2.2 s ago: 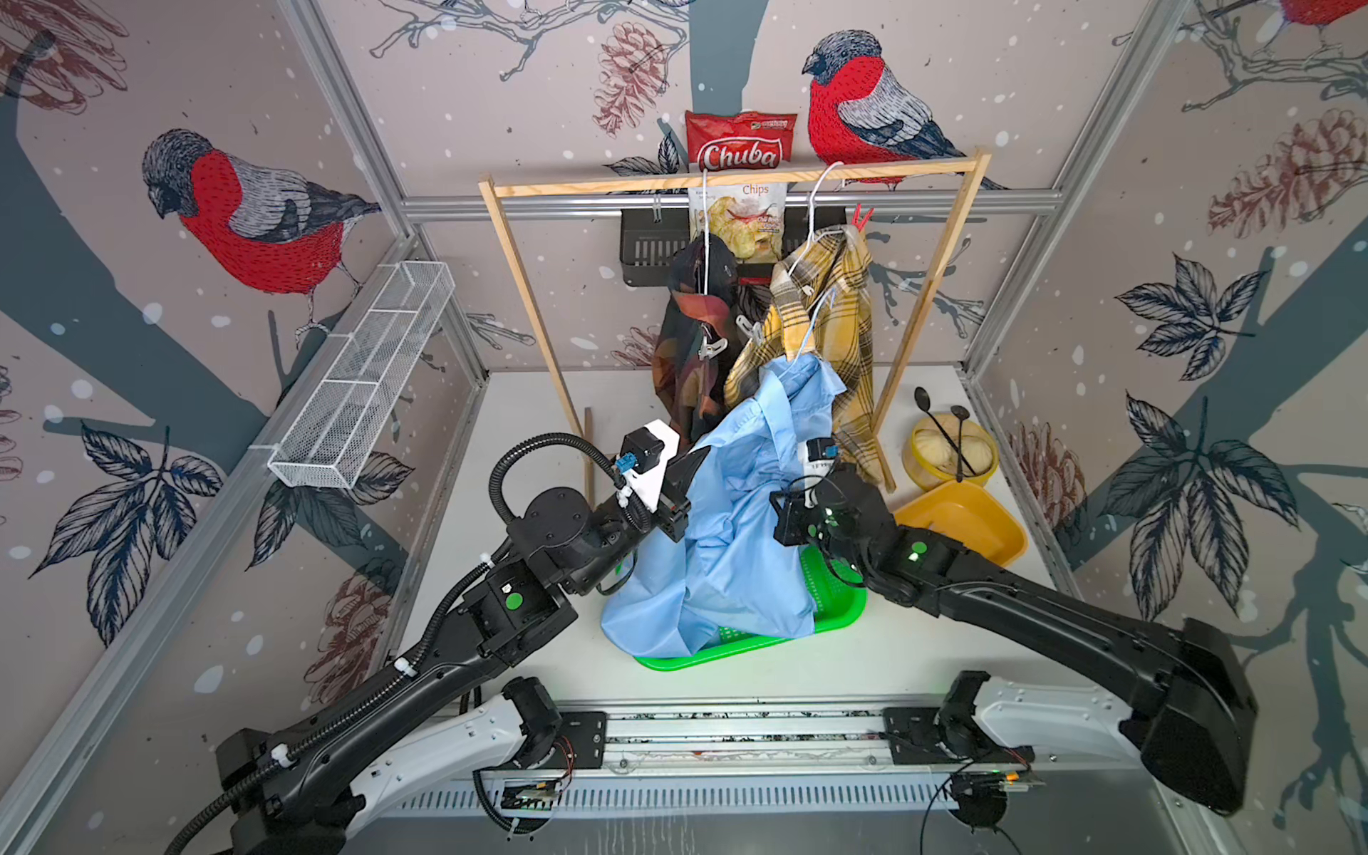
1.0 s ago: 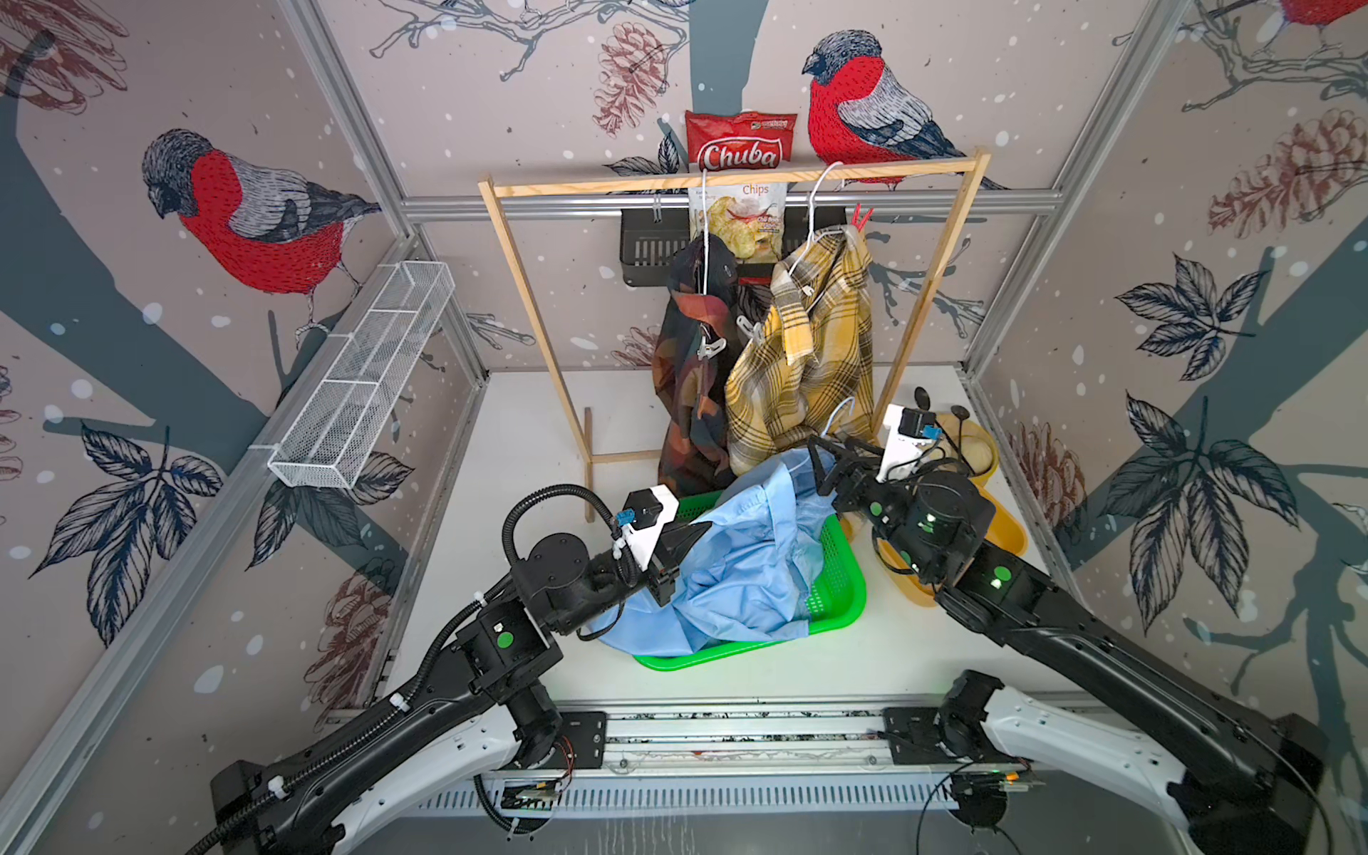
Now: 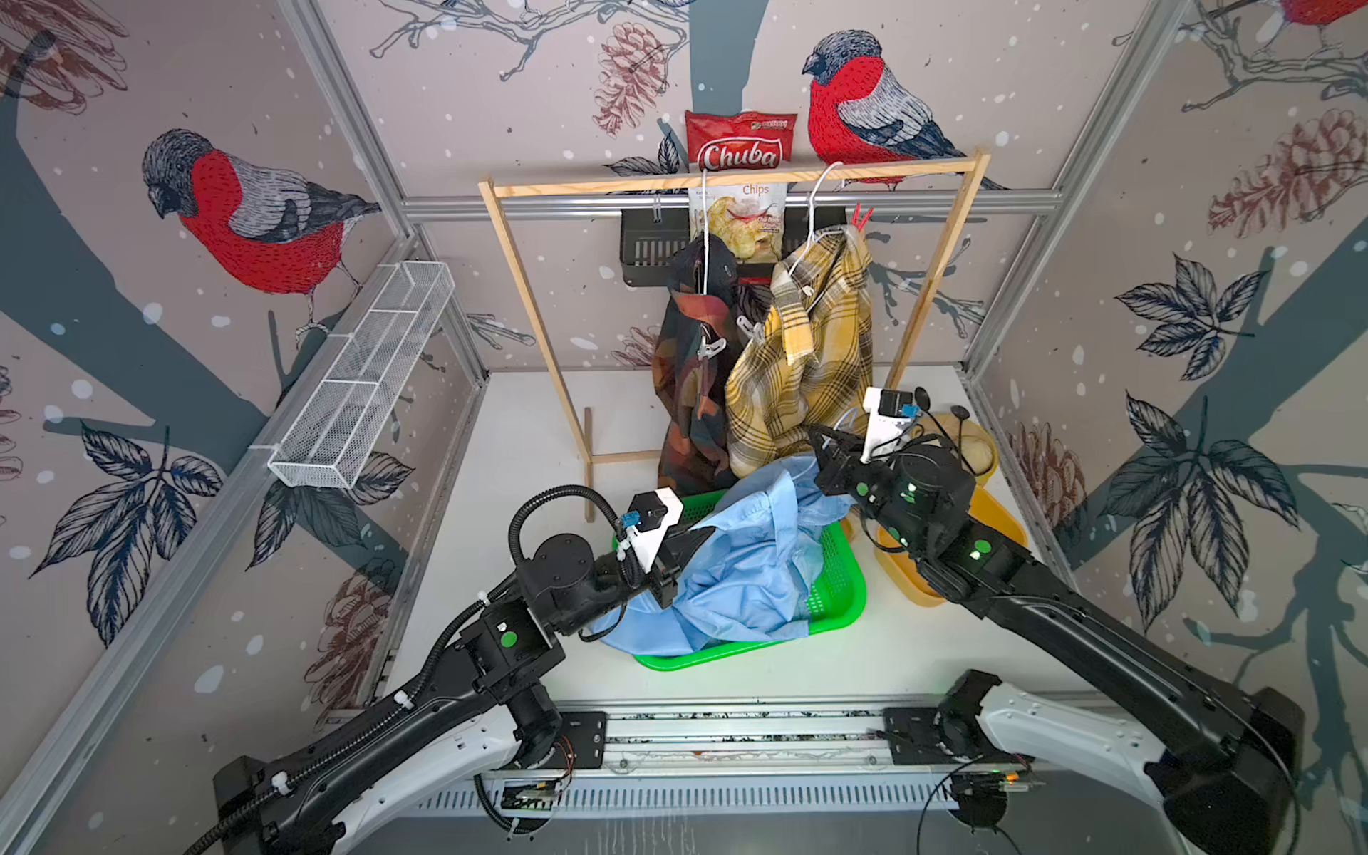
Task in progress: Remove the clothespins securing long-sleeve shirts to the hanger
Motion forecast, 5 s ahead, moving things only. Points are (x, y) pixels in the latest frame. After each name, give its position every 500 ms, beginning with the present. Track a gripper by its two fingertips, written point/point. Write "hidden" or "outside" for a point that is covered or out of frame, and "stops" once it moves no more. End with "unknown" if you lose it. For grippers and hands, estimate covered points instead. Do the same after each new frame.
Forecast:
robot's left gripper: (708, 520)/(712, 525) (686, 507)/(707, 532) (676, 509)/(678, 511) (636, 486)/(639, 488) (609, 476)/(612, 476) (629, 472)/(638, 475) (708, 505)/(739, 564) (754, 531)/(770, 565) (731, 521)/(733, 523) (668, 498)/(670, 499) (694, 501)/(715, 523)
robot's right gripper: (811, 427)/(813, 427) (835, 419)/(838, 420) (845, 420)/(848, 420) (857, 430)/(860, 431) (883, 432)/(885, 433) (885, 436)/(887, 437) (875, 428)/(878, 429) stops

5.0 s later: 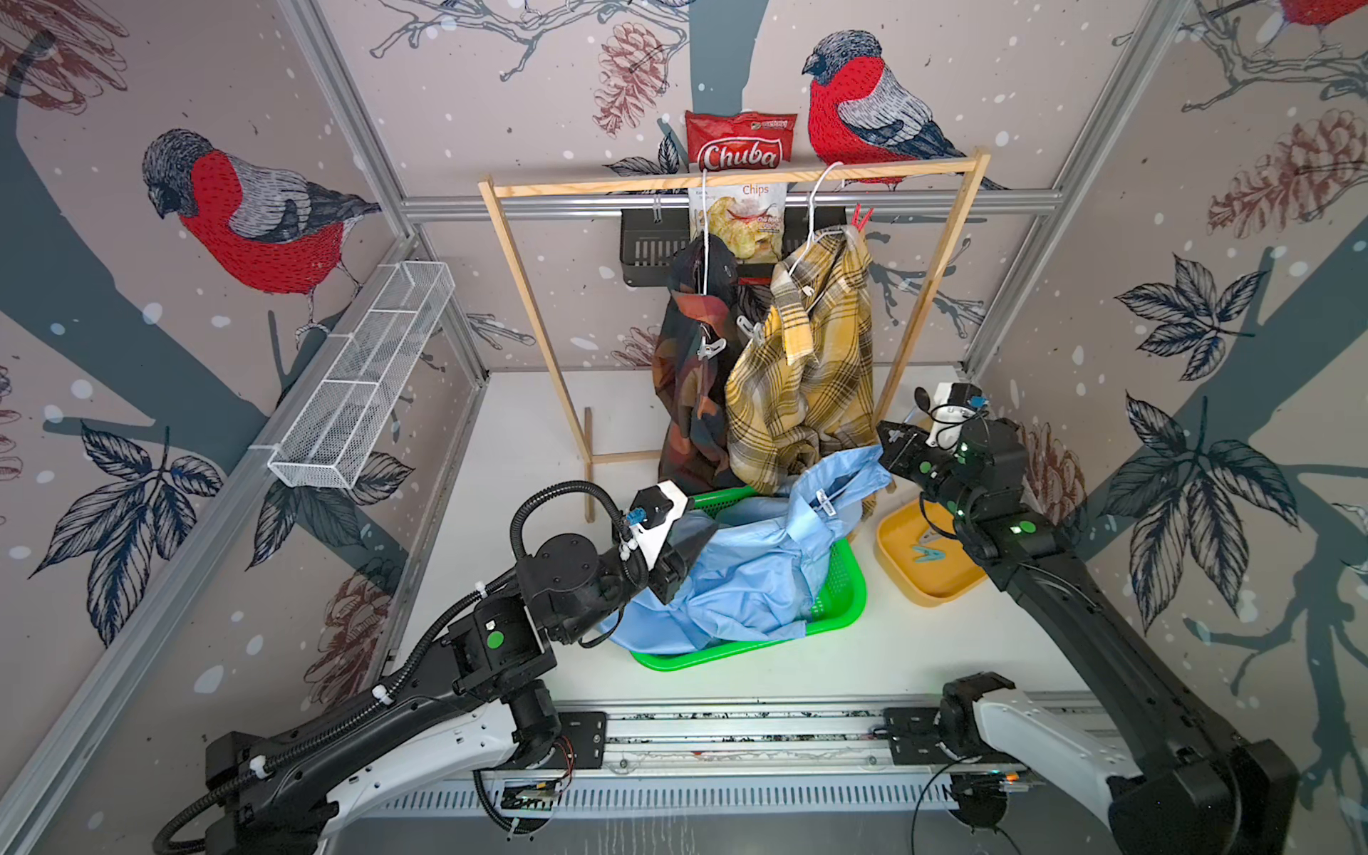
light blue wire hanger: hidden hidden hidden hidden hidden hidden hidden hidden (757, 440) (654, 352) (602, 299)
robot's left gripper: (694, 501)/(715, 523) (739, 505)/(770, 563) (761, 527)/(763, 531) (701, 504)/(703, 505) (692, 496)/(730, 519) (740, 487)/(773, 532) (771, 501)/(779, 512) (755, 498)/(757, 500) (665, 482)/(666, 483) (524, 453)/(526, 455) (466, 401)/(468, 401)
robot's right gripper: (880, 424)/(882, 425) (878, 425)/(880, 426) (879, 424)/(881, 425) (885, 426)/(887, 427) (867, 429)/(869, 430) (850, 428)/(852, 429) (849, 428)/(851, 429) (838, 421)/(871, 434) (884, 407)/(922, 424) (868, 428)/(906, 448) (861, 438)/(899, 458)

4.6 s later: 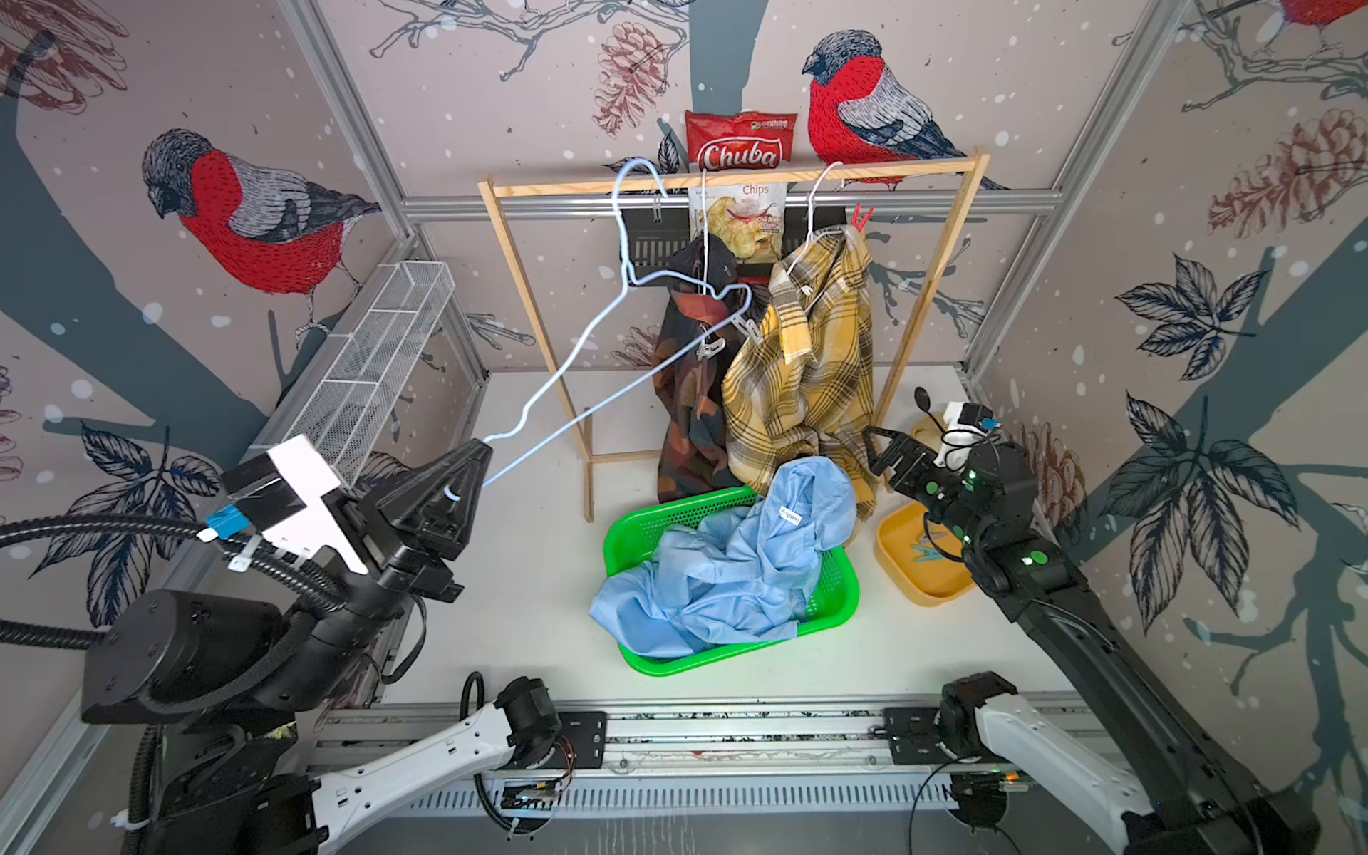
light blue wire hanger: (622, 331) (597, 291) (580, 266) (582, 275) (590, 293) stops
robot's left gripper: (491, 441)/(493, 442) (498, 391)/(500, 391) (539, 326)/(542, 326) (561, 350)/(564, 350) (501, 350)/(589, 348) (595, 443)/(660, 473) (648, 558)/(695, 576) (629, 540)/(679, 546) (639, 547)/(689, 554) (676, 577)/(722, 586) (705, 582)/(750, 594)
robot's right gripper: (866, 430)/(904, 450) (858, 440)/(896, 459) (852, 447)/(889, 466) (853, 449)/(891, 468) (839, 456)/(877, 477) (809, 478)/(836, 493) (793, 473)/(794, 473) (713, 566)/(714, 565) (713, 576)/(715, 577) (738, 572)/(745, 574) (779, 574)/(787, 577)

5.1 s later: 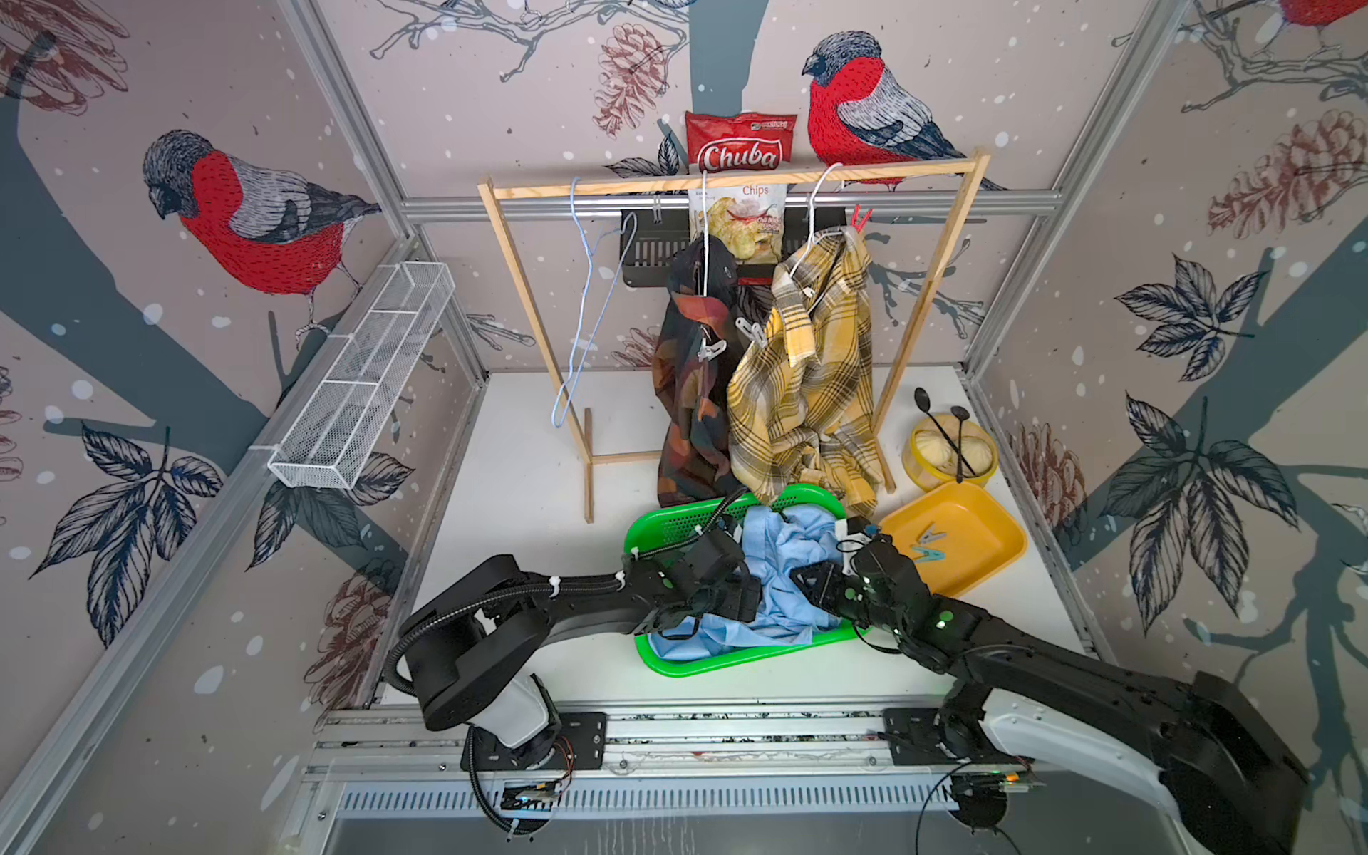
yellow plaid shirt: (808, 374) (810, 372) (810, 372) (810, 372) (806, 372) (809, 372) (819, 363) (825, 351) (820, 357) (827, 344) (819, 327)
white wire hanger: (812, 252) (812, 252) (812, 252) (812, 252) (810, 252) (815, 254) (831, 244) (838, 226) (833, 241) (837, 227) (814, 215)
red clothespin: (859, 220) (859, 220) (859, 220) (859, 220) (855, 220) (861, 222) (883, 208) (897, 188) (896, 208) (918, 186) (923, 154)
white clothespin: (750, 329) (755, 329) (755, 329) (755, 329) (752, 329) (759, 332) (769, 321) (769, 307) (759, 324) (741, 322) (698, 334)
robot's left gripper: (716, 580)/(760, 593) (716, 547)/(765, 567) (661, 461)/(712, 481) (731, 361)/(767, 375) (730, 344)/(761, 356) (756, 355)/(758, 356) (776, 341)/(778, 341) (767, 318)/(769, 319) (757, 346)/(760, 347) (752, 348)/(754, 349) (688, 350)/(690, 351)
robot's right gripper: (791, 573)/(799, 577) (784, 544)/(817, 561) (791, 519)/(836, 535) (801, 501)/(844, 515) (790, 509)/(827, 518) (793, 503)/(829, 509) (815, 482)/(863, 486) (794, 476)/(842, 471) (750, 484)/(794, 473) (717, 474)/(762, 461) (742, 397)/(794, 394)

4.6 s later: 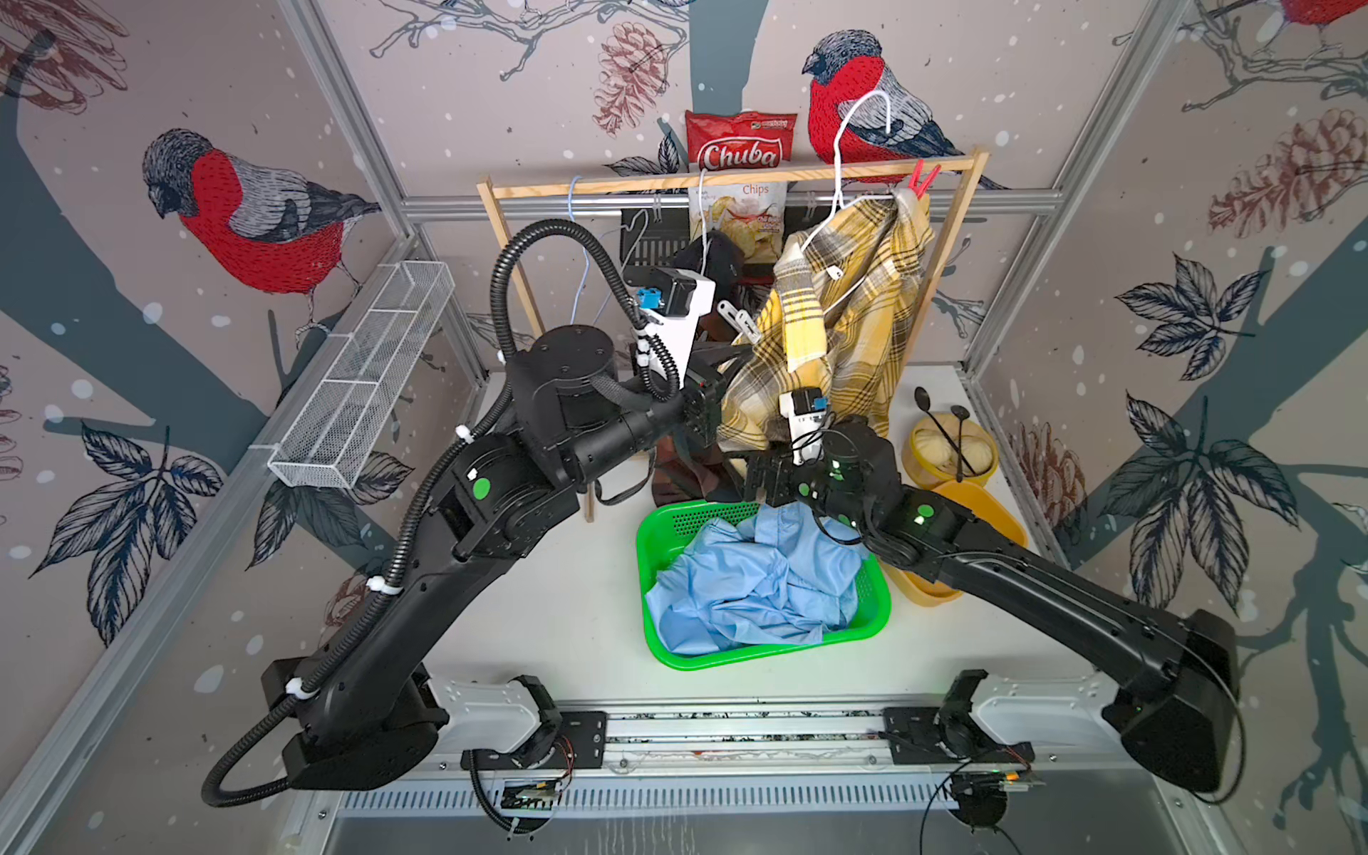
yellow plaid shirt: (829, 340) (816, 324) (804, 309) (791, 293) (748, 265) (652, 278) (722, 385) (740, 425) (745, 442) (752, 455) (725, 489)
white wire hanger: (838, 222) (808, 214) (778, 205) (748, 197) (669, 175) (530, 180) (684, 278) (710, 325) (717, 341) (729, 355) (733, 373)
red clothespin: (923, 180) (923, 147) (923, 115) (923, 83) (876, 17) (731, 11) (817, 175) (821, 241) (810, 264) (821, 284) (841, 307)
white clothespin: (737, 321) (688, 338) (638, 355) (588, 372) (496, 376) (376, 402) (543, 419) (584, 435) (598, 440) (611, 445) (605, 460)
robot's left gripper: (745, 347)/(747, 348) (673, 352)/(675, 353) (639, 376)/(641, 377) (616, 393)/(618, 395) (547, 393)/(549, 395) (447, 411)/(449, 413) (573, 433)/(575, 435) (628, 468)/(630, 469) (619, 459)/(621, 460) (626, 462)/(628, 463) (618, 470)/(620, 472)
robot's right gripper: (723, 456)/(769, 447) (748, 384)/(802, 383) (790, 349)/(851, 359) (852, 314)/(920, 334) (845, 307)/(921, 325) (780, 335)/(866, 344) (787, 425)/(857, 434) (766, 518)/(821, 512) (862, 465)/(914, 482) (849, 397)/(893, 421) (739, 471)/(782, 472)

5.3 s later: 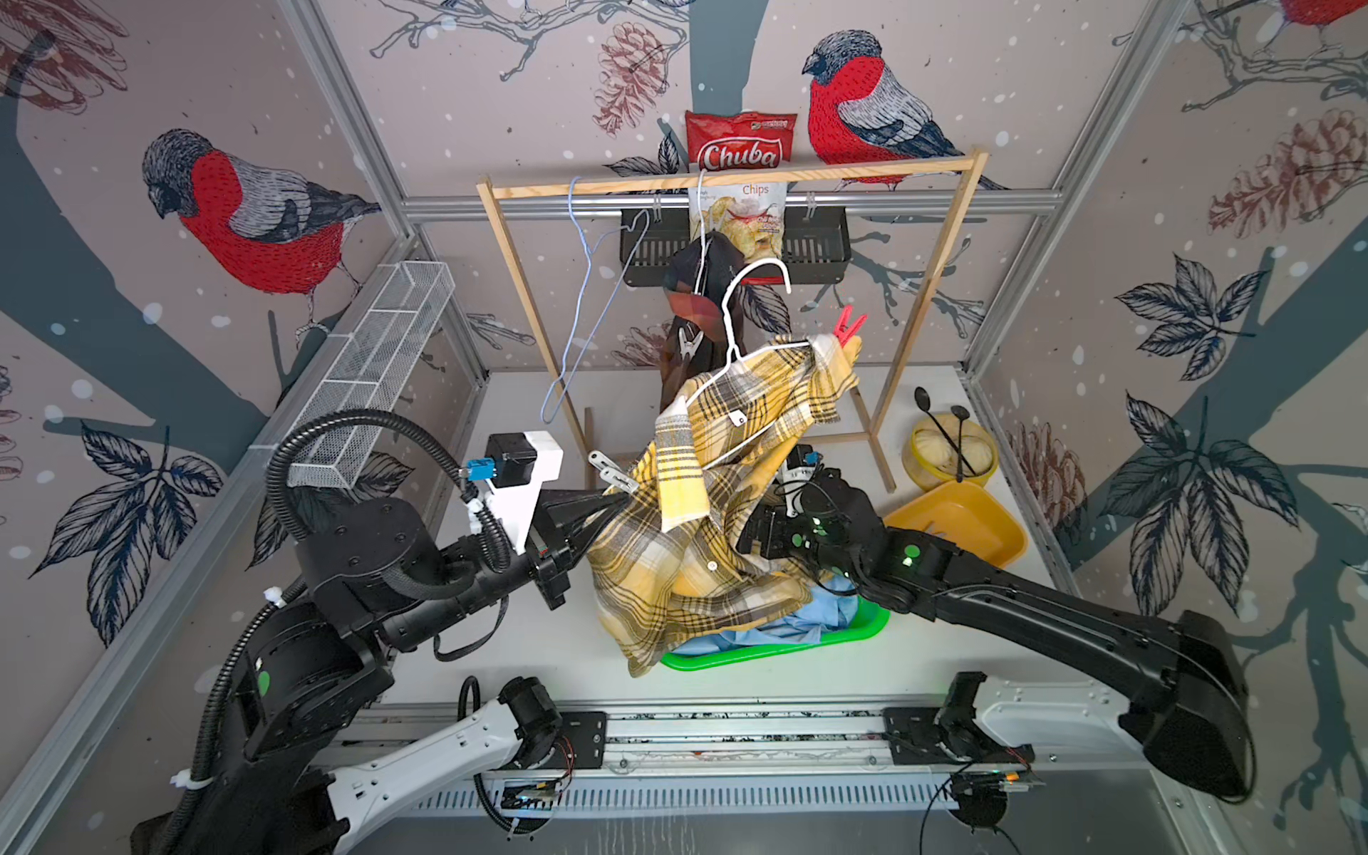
yellow plaid shirt: (716, 509) (757, 509) (787, 492) (785, 507) (772, 534) stops
white wire hanger: (742, 393) (808, 400) (842, 388) (828, 422) (797, 472) (828, 524) (841, 541) (850, 550) (860, 558) stops
red clothespin: (849, 327) (898, 344) (928, 336) (905, 376) (861, 434) (879, 477) (884, 488) (887, 492) stops
white clothespin: (611, 472) (705, 453) (744, 438) (735, 468) (708, 515) (745, 570) hidden hidden hidden hidden hidden
robot's left gripper: (628, 491)/(629, 493) (709, 473)/(711, 474) (759, 447)/(760, 448) (722, 495)/(723, 496) (710, 536)/(712, 538) (735, 576)/(736, 578) (752, 587)/(753, 588) (755, 594)/(756, 596) (757, 599)/(758, 601) stops
robot's right gripper: (720, 513)/(766, 511) (765, 513)/(809, 525) (836, 491)/(880, 512) (899, 435)/(938, 466) (924, 404)/(959, 442) (920, 443)/(948, 482) (903, 474)/(923, 509) (892, 471)/(909, 499) (885, 475)/(898, 494) stops

